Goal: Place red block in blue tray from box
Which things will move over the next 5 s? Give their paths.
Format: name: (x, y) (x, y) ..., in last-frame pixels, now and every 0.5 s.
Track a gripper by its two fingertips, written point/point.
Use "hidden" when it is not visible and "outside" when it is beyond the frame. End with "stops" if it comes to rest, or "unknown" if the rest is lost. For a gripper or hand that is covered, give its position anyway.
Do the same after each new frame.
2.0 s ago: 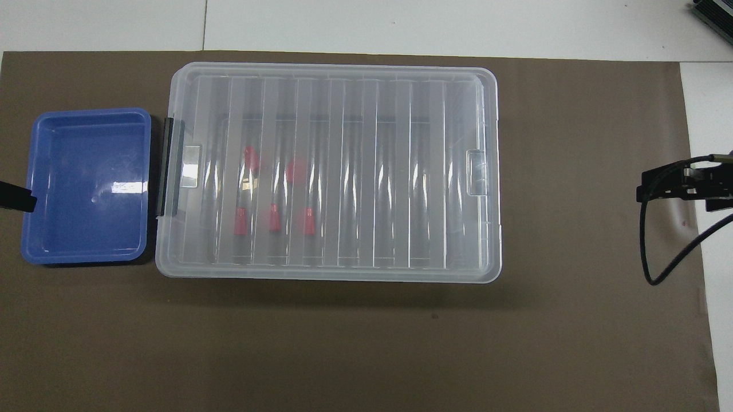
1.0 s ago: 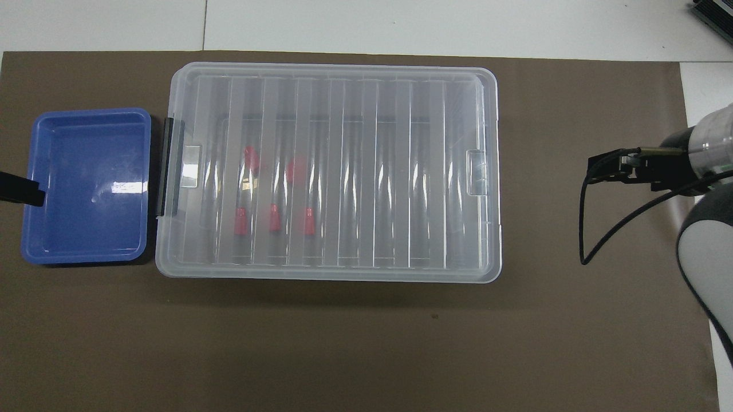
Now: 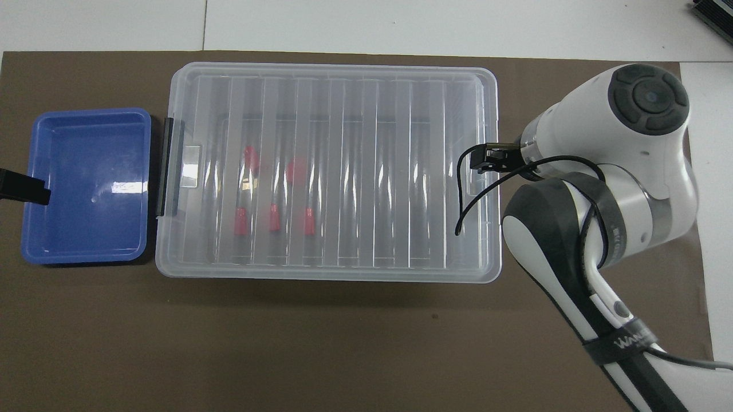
clear plastic lid: (332, 172) (332, 172) (341, 172) (368, 172) (408, 172) (442, 172) (460, 174) (466, 174) stops
robot's left gripper: (41, 196)/outside (43, 196)/outside (69, 195)/(4, 188) (117, 185)/(52, 184) (166, 170)/(107, 186) (202, 162)/(149, 182) (246, 146)/(200, 166) (265, 146)/(224, 164) (270, 155)/(232, 171) stops
robot's right gripper: (531, 172)/(483, 167) (528, 177)/(480, 174) (539, 174)/(492, 174) (571, 167)/(524, 171) (610, 162)/(563, 170) (650, 160)/(604, 175) (661, 160)/(616, 176) (664, 163)/(614, 176) (666, 177)/(608, 177) (698, 183)/(635, 177) (706, 194)/(641, 187)

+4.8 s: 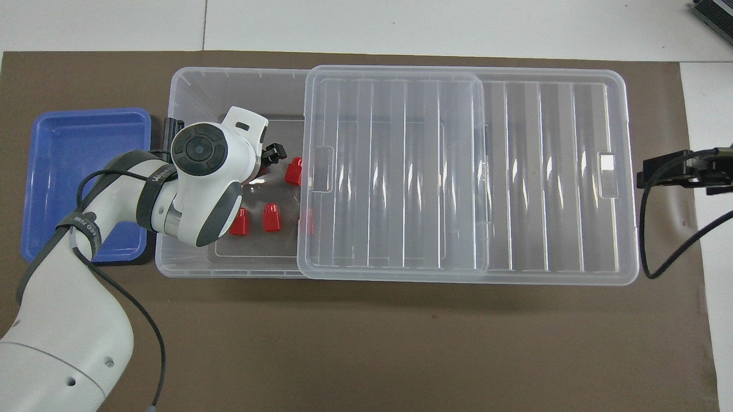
clear plastic lid: (466, 174) (466, 174) (466, 174) (466, 174) (466, 174) (466, 174) (466, 174) (466, 174) (466, 174) (457, 174) (426, 173)
red block: (254, 160) (254, 160) (254, 160) (246, 156) (211, 157) (116, 161) (42, 162) (48, 171) (68, 176) (93, 178) (112, 179)
robot's left gripper: (273, 156)/(237, 172) (268, 152)/(233, 168) (258, 157)/(245, 163) (252, 156)/(239, 162) (226, 148)/(211, 156) (128, 154)/(107, 160) (40, 154)/(19, 156) (60, 170)/(40, 169) (78, 177)/(60, 176) (101, 182)/(84, 181) (123, 179)/(108, 179)
robot's right gripper: (705, 191)/(640, 185) (710, 194)/(646, 187) (707, 198)/(642, 191) (704, 199)/(640, 192) (704, 199)/(640, 192) (702, 197)/(641, 190) (673, 184)/(656, 182) (670, 176)/(669, 176) (650, 172)/(650, 172) (632, 168)/(632, 168) (596, 167)/(595, 167)

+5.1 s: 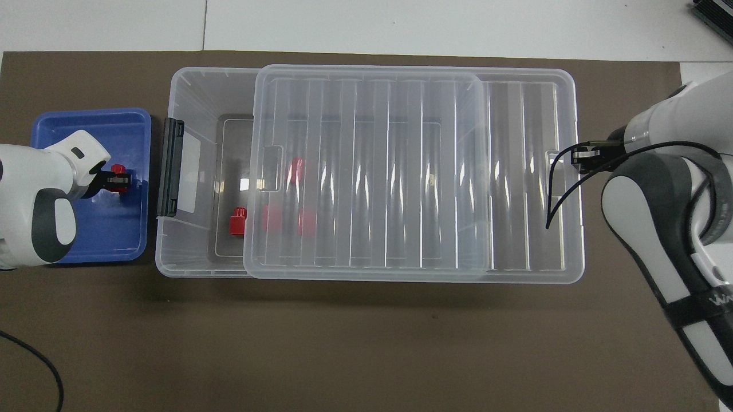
clear plastic lid: (415, 173) (375, 173) (348, 172) (337, 172) (327, 172) stops
robot's left gripper: (124, 179)/(109, 178) (127, 176)/(112, 176) (131, 177)/(108, 176) (137, 177)/(100, 176) (129, 174)/(93, 173) (107, 174)/(59, 172) (88, 183)/(30, 178) (108, 181)/(50, 173) (121, 183)/(59, 177) (93, 178)/(28, 174) (100, 180)/(36, 175)
robot's right gripper: (583, 167)/(582, 167) (543, 171)/(543, 171) (516, 176)/(516, 176) (500, 180)/(500, 180) (499, 181)/(499, 181) (537, 179)/(537, 179) (607, 186)/(595, 186) (687, 186)/(625, 181) (706, 193)/(640, 187) stops

